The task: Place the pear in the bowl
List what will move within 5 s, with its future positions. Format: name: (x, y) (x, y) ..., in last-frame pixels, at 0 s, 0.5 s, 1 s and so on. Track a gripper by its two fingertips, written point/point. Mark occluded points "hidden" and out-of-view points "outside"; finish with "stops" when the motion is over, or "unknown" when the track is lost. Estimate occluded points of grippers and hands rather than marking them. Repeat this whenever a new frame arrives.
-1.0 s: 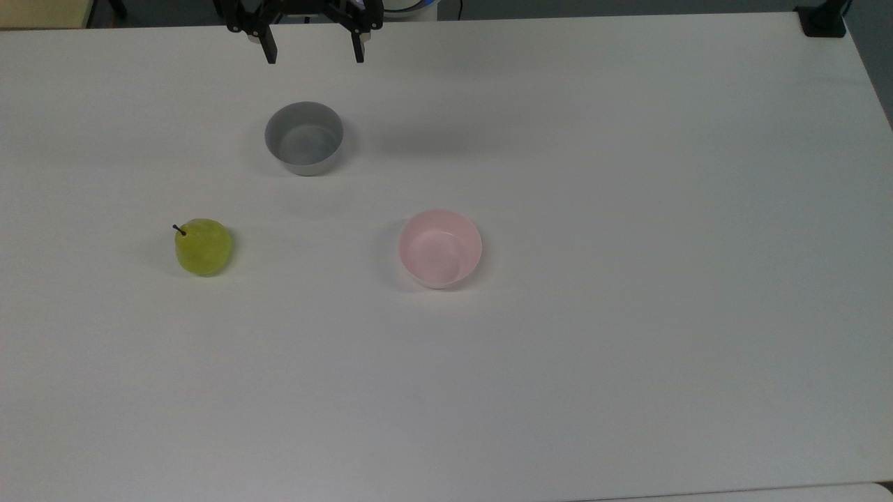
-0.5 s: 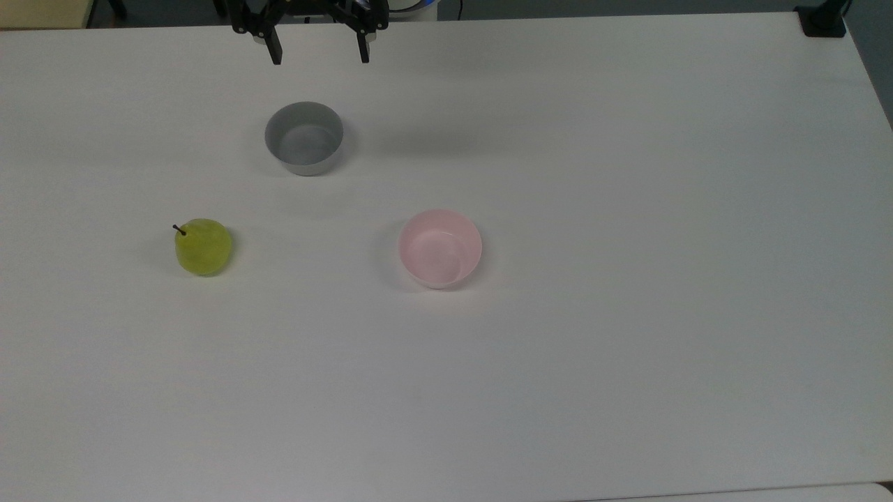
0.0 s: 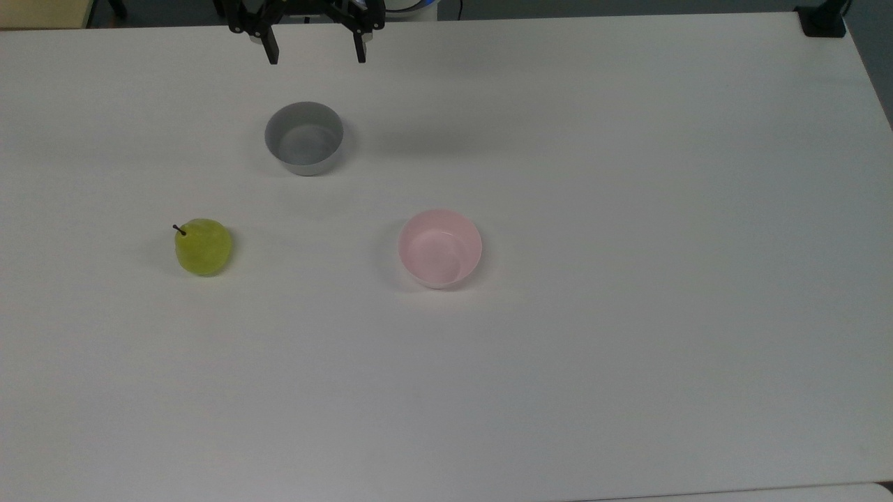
green pear: (204, 247) (204, 247) (204, 247) (204, 247) (204, 247) (204, 247) (202, 247) (203, 247) (228, 228) (281, 174) (358, 154)
gripper: (279, 58)/(358, 56) (245, 60)/(326, 49) (158, 115)/(237, 114) (146, 189)/(219, 194) (149, 218)/(215, 227) (157, 230)/(221, 238) (169, 245)/(224, 253) (174, 253)/(221, 260) (199, 238)/(247, 243) (244, 176)/(298, 178) (349, 147)/(406, 148)

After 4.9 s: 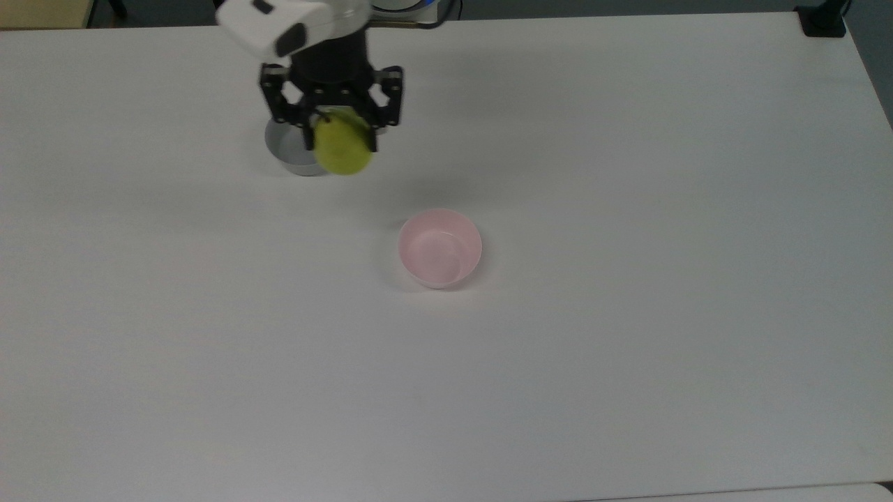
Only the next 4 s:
green pear: (343, 142) (401, 189) (436, 227) (438, 247) stops
gripper: (314, 145)/(372, 146) (400, 186)/(452, 187) (413, 231)/(462, 233) (416, 251)/(463, 253) (412, 252)/(460, 255) (404, 249)/(467, 254) (377, 209)/(446, 219) (333, 84)/(409, 99) (276, 23)/(354, 27)

